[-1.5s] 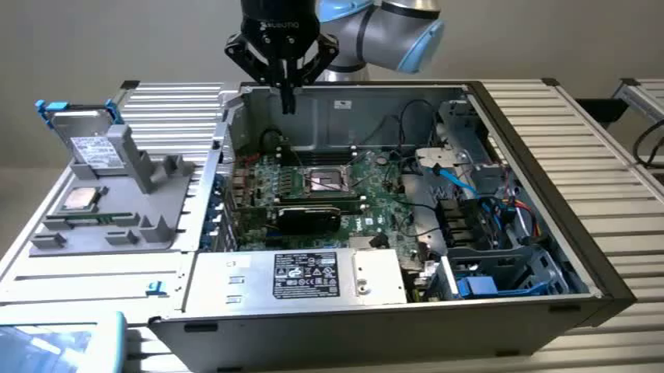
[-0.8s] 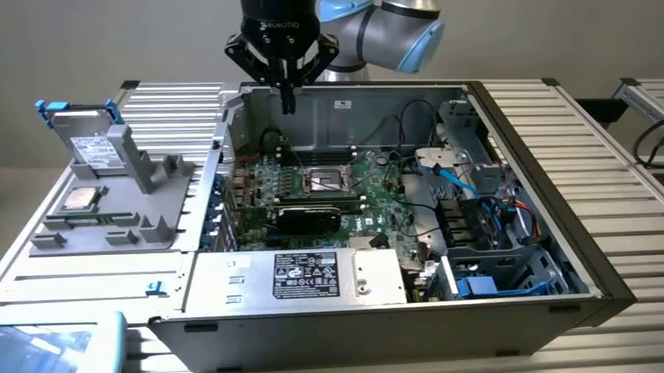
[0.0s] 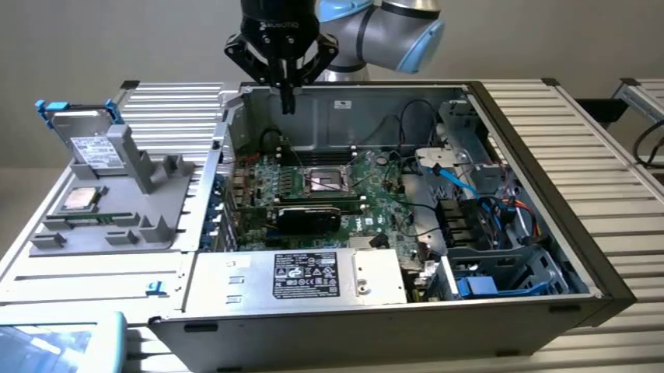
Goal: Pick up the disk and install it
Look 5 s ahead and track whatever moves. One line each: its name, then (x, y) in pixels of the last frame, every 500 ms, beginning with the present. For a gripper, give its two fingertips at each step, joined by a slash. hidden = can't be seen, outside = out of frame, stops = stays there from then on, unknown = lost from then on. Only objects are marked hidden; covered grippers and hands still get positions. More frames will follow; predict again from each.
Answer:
gripper: (290, 111)/(290, 111) (280, 111)/(280, 111) (264, 112)/(263, 112) (247, 112)/(246, 112) (229, 113)/(229, 113) (212, 114)/(211, 114) (194, 114)/(194, 114) (177, 115)/(176, 115) (159, 116)/(158, 116) (141, 117)/(140, 117) (125, 117)/(124, 117)

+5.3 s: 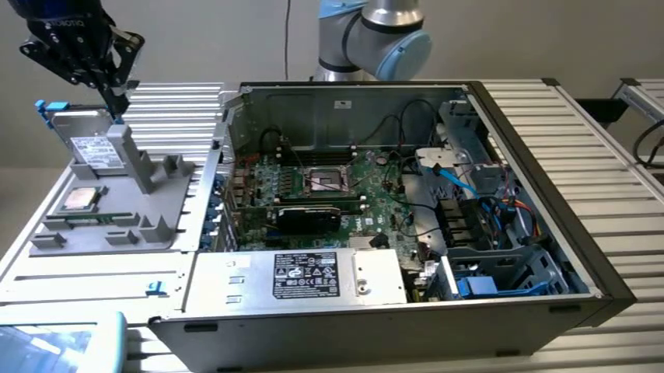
gripper: (125, 113)/(124, 113) (129, 105)/(129, 105) (128, 102)/(127, 102) (111, 103)/(111, 103) (94, 103)/(94, 103) (77, 104)/(77, 104) (60, 105)/(59, 105) (46, 103)/(46, 103) (47, 96)/(47, 96) (54, 88)/(53, 88) (52, 83)/(52, 83)

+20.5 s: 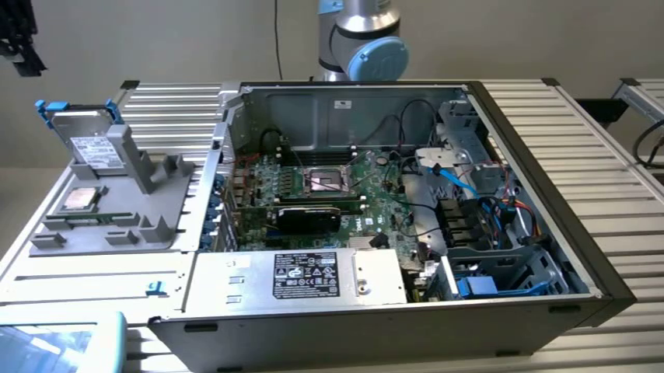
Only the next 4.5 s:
gripper: (39, 77)/(37, 79) (42, 73)/(33, 83) (44, 69)/(30, 84) (47, 70)/(29, 88) (50, 75)/(33, 94) (54, 81)/(37, 100) (56, 87)/(40, 107) (62, 92)/(46, 112) (65, 97)/(50, 117) (68, 102)/(54, 122)

